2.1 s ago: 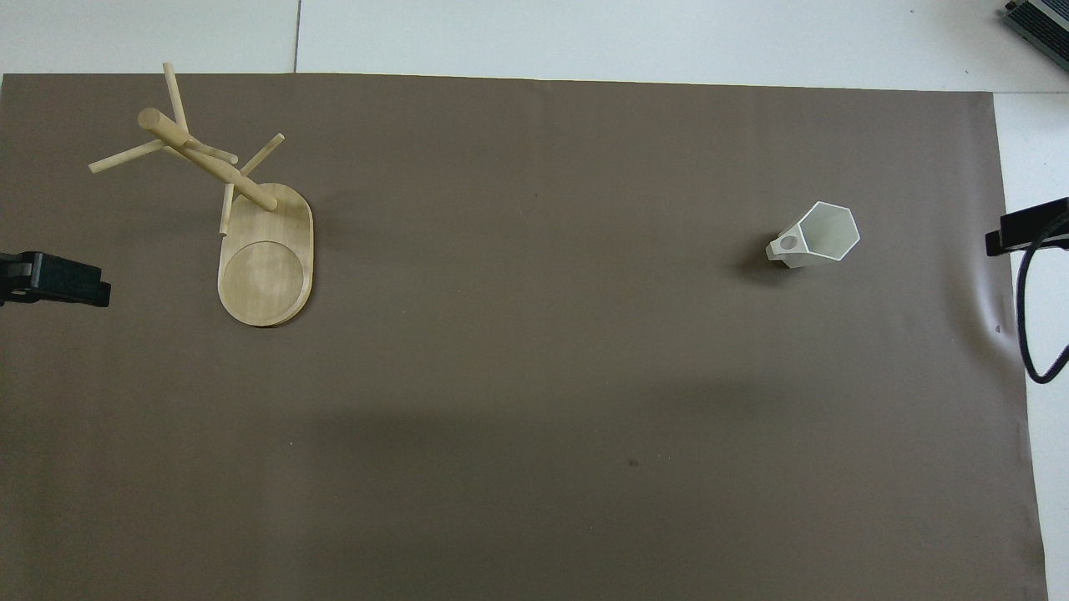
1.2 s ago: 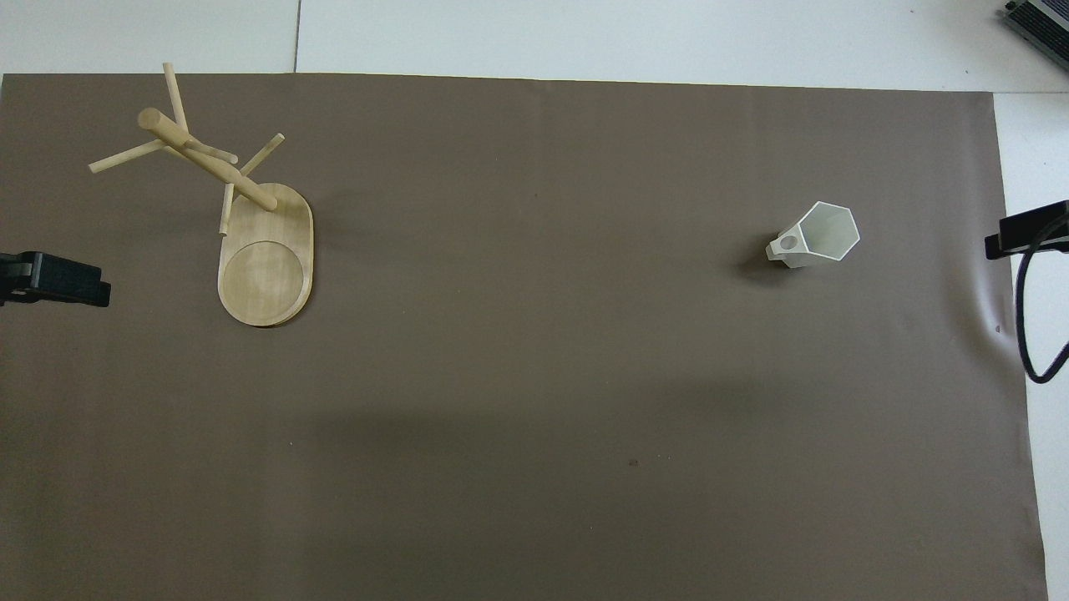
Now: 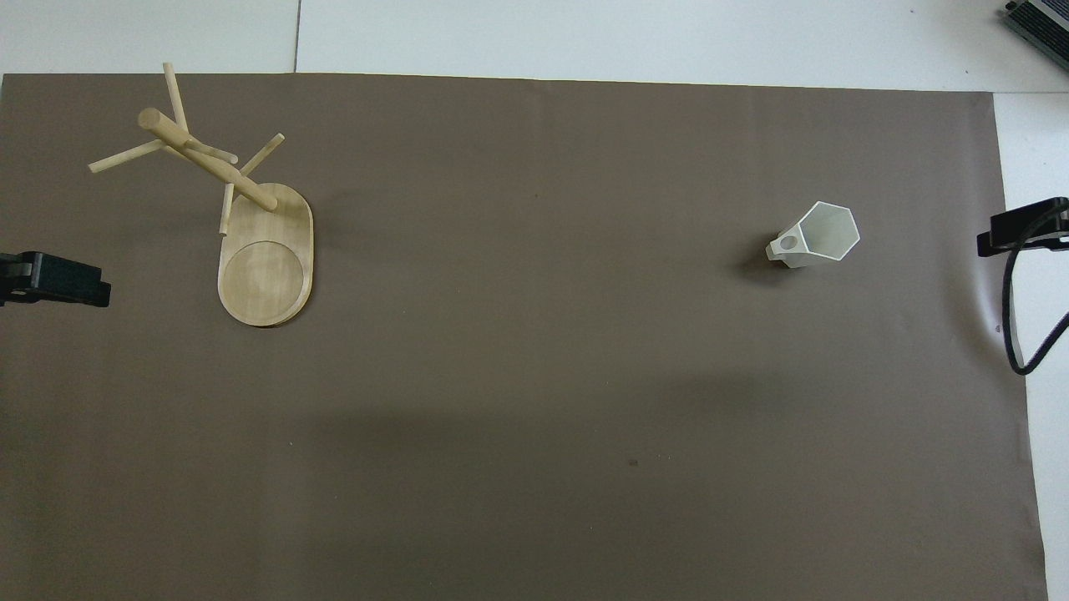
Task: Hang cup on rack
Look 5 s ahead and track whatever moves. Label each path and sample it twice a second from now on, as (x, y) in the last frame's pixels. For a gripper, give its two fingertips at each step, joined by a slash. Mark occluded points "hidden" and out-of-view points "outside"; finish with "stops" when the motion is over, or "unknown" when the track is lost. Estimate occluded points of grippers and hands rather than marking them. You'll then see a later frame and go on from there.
robot's left gripper: (95, 294)/outside (95, 294)/outside (95, 294)/outside (95, 294)/outside (95, 294)/outside (95, 294)/outside (95, 294)/outside (96, 294)/outside (98, 297)/outside (100, 300)/(1, 300) (90, 309)/outside
robot's right gripper: outside/(986, 246) outside/(985, 246) (1008, 242)/(928, 241) (931, 238)/(864, 237) (911, 228)/(847, 227) (895, 230)/(834, 229) (888, 230)/(827, 230) (873, 232)/(820, 232) (865, 231)/(826, 231) (853, 229)/(837, 229) (847, 224)/(845, 224)

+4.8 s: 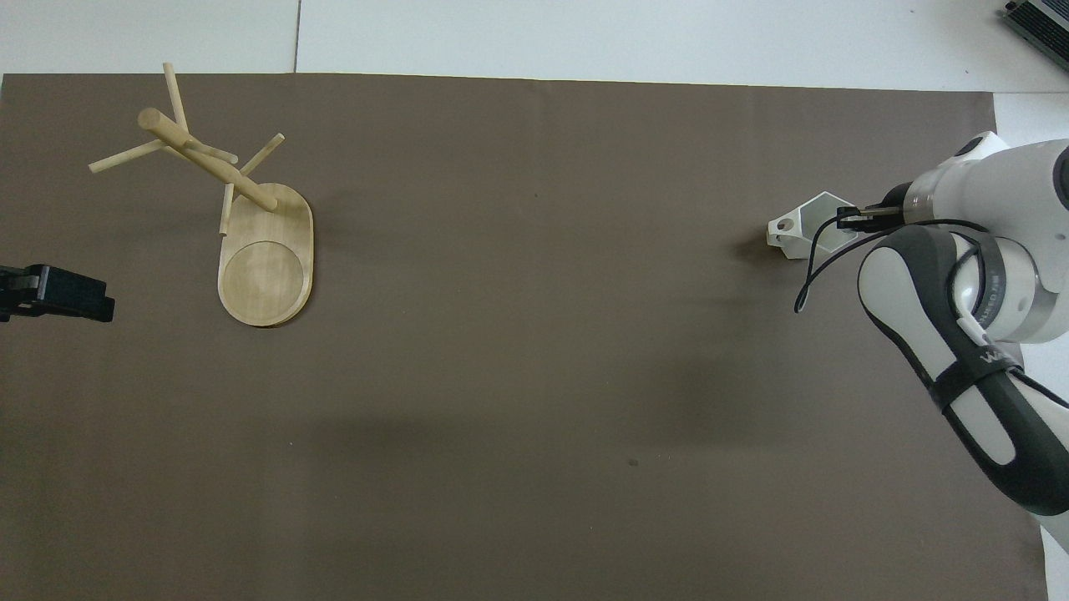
white hexagonal cup: (815, 225) (812, 225) (797, 207) (689, 187) (547, 221) (420, 234) (359, 232) (351, 230) (344, 223) (341, 215) (341, 209)
robot's left gripper: (100, 307)/(1, 307) (91, 302)/outside (132, 305)/(53, 365) (150, 294)/(104, 379) (213, 253)/(198, 342) (254, 233)/(256, 319) (300, 223)/(306, 308) (294, 211)/(304, 296) (304, 193)/(321, 277) (307, 192)/(324, 270) (313, 199)/(326, 260)
robot's right gripper: (849, 225)/(845, 225) (842, 220)/(839, 220) (824, 189)/(821, 189) (732, 175)/(729, 175) (585, 216)/(582, 216) (475, 232)/(472, 231) (418, 234)/(415, 233) (409, 232)/(406, 232) (401, 227)/(397, 226) (399, 225)/(396, 225) (402, 218)/(398, 217)

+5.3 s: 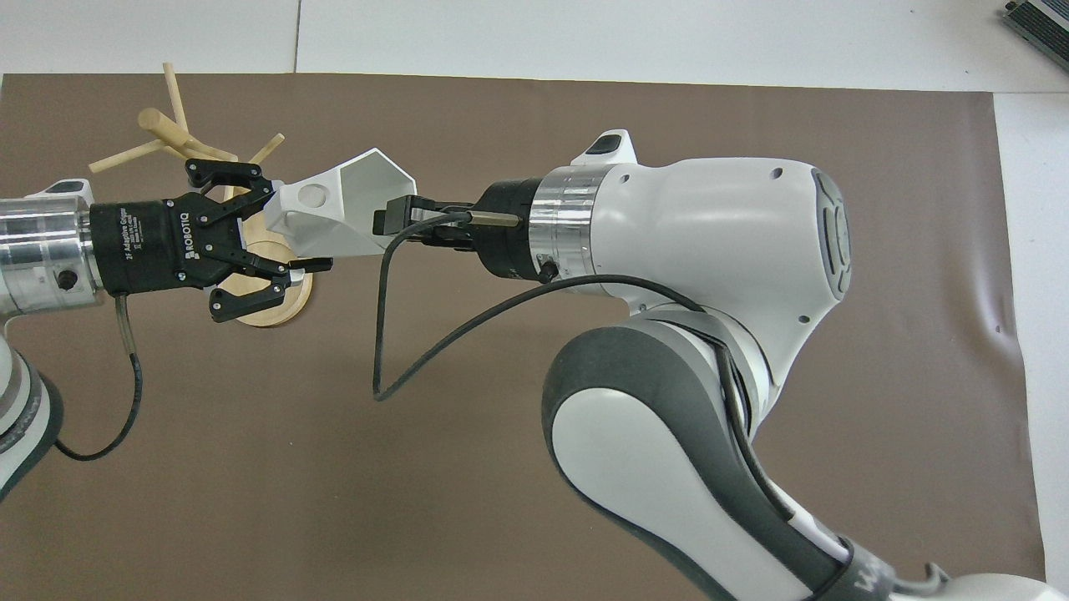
white hexagonal cup: (341, 205) (341, 205) (326, 201) (300, 183) (294, 171) (310, 181) (294, 187) (284, 188) (269, 183) stops
robot's left gripper: (314, 198)/(326, 258) (312, 197)/(325, 257) (284, 194)/(299, 252) (262, 189)/(282, 238) (270, 195)/(301, 228) (270, 213)/(305, 237) (262, 218)/(298, 240) (253, 219)/(289, 239) (238, 216)/(276, 234) (234, 212)/(272, 229) (224, 211)/(263, 227)
robot's right gripper: (405, 226)/(384, 222) (446, 242)/(388, 230) (550, 223)/(486, 201) (827, 217)/(744, 213) (1045, 222)/(955, 219) (1037, 257)/(951, 254) outside/(984, 243) outside/(986, 239) outside/(991, 240) outside/(994, 251) outside/(996, 250)

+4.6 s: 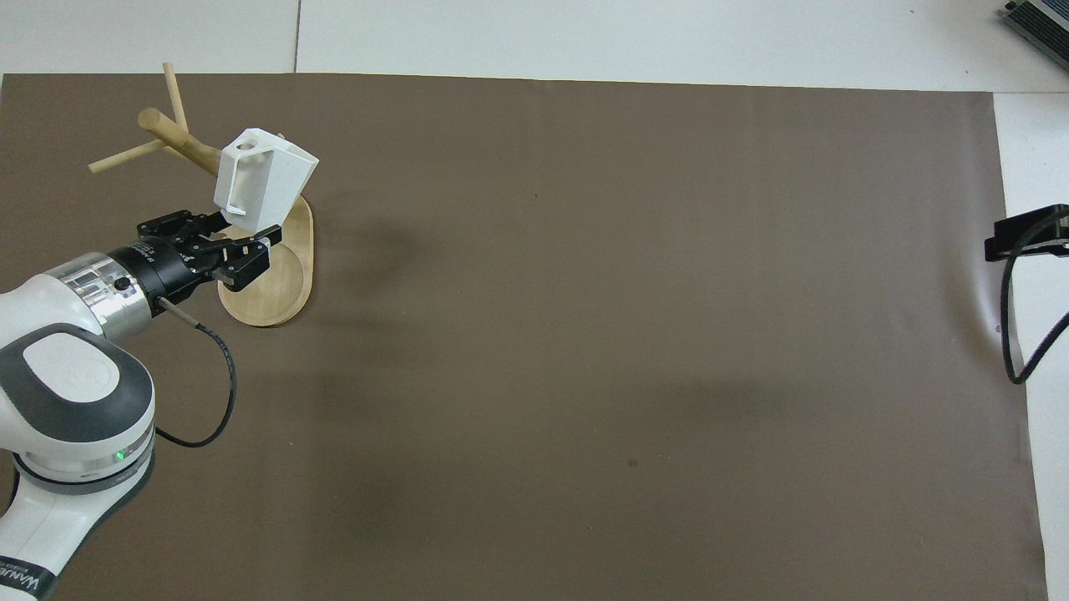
white hexagonal cup: (264, 179) (262, 179) (241, 175) (233, 168) stops
robot's left gripper: (232, 212)/(271, 229) (217, 210)/(257, 225) (203, 206)/(243, 220) (195, 207)/(243, 224) (199, 207)/(254, 247) (153, 218)/(195, 287) (127, 224)/(120, 314) (99, 266)/(24, 318) (74, 320)/outside (63, 316)/outside (66, 303)/outside
robot's right gripper: outside/(995, 251) outside/(996, 250) outside/(996, 250) outside/(995, 251) (1065, 259)/(976, 248) (1063, 258)/(975, 248) (1064, 258)/(976, 248) (1067, 259)/(980, 249) stops

